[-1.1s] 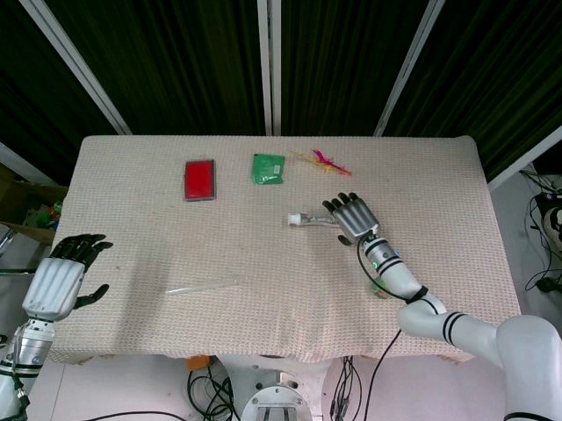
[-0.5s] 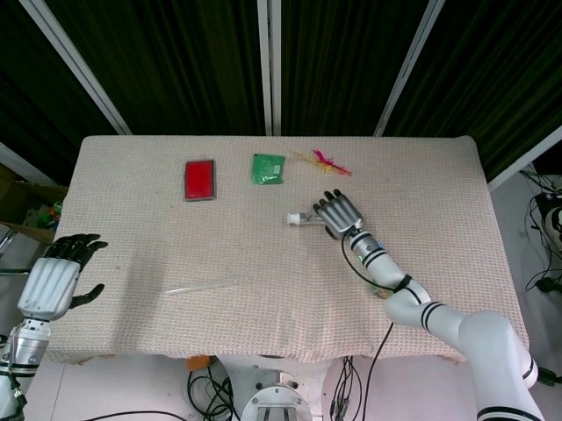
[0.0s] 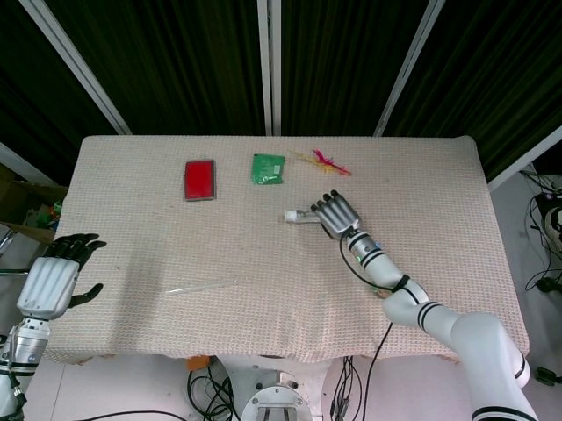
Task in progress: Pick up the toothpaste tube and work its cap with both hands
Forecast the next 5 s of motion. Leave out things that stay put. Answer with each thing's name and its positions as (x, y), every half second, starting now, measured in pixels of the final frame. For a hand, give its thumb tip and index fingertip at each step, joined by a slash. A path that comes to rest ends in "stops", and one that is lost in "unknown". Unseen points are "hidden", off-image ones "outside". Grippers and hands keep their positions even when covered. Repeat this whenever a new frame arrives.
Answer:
toothpaste tube with white cap: (311, 217) (303, 215) (286, 225) (271, 234) (267, 239) (266, 241) (267, 241) (267, 242) (266, 240) (268, 238) (270, 235)
left robot hand: (102, 285)/(106, 243) (106, 282)/(111, 240) (156, 259)/(168, 220) (205, 253)/(227, 225) (227, 251)/(249, 228) (235, 250)/(252, 233) (239, 249)/(251, 236) (238, 249)/(246, 237) (237, 245)/(244, 234) (237, 244)/(242, 233) (236, 247)/(237, 238)
right robot hand: (321, 224)/(312, 208) (314, 222)/(305, 208) (298, 232)/(289, 218) (284, 240)/(274, 227) (280, 246)/(270, 233) (279, 246)/(268, 234) (279, 246)/(269, 235) (278, 248)/(268, 236) (277, 246)/(267, 234) (278, 244)/(268, 232) (279, 240)/(271, 227)

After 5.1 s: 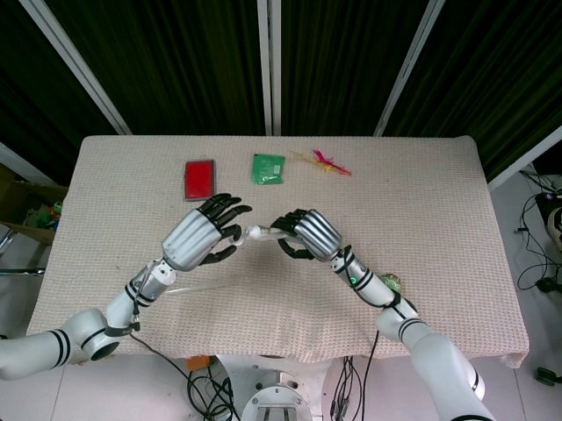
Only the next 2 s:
toothpaste tube with white cap: (270, 234) (271, 232) (271, 233) (280, 231) (286, 238)
left robot hand: (235, 247)/(235, 239) (236, 249)/(237, 240) (230, 248)/(234, 235) (200, 239)/(208, 220) (153, 232)/(159, 209)
right robot hand: (279, 239)/(271, 226) (279, 238)/(271, 225) (283, 238)/(274, 225) (294, 230)/(283, 218) (313, 232)/(292, 198)

